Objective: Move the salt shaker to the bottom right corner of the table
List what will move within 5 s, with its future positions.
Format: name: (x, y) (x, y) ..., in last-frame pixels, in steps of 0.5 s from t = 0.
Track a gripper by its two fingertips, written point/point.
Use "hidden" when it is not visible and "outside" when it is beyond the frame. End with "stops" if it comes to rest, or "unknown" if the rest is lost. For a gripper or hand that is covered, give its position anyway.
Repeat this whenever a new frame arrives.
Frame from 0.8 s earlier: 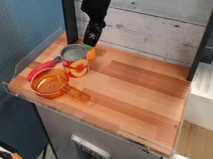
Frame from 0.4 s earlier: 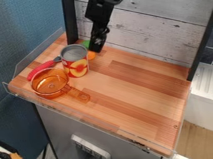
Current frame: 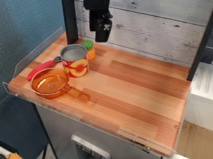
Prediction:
orange salt shaker with green cap: (89, 50) (89, 50) (89, 50) (89, 50) (89, 50) (90, 51) (90, 50) (102, 45) (116, 71) (129, 98) (136, 114)
black robot gripper: (101, 41)/(94, 31) (98, 41)/(86, 31) (95, 40)/(79, 32) (95, 45)/(78, 37) (95, 51)/(80, 42) (92, 52)/(83, 45) (92, 51)/(85, 45) (104, 47)/(97, 39) (116, 74)/(112, 65) (128, 101)/(126, 90) (135, 119)/(135, 108)

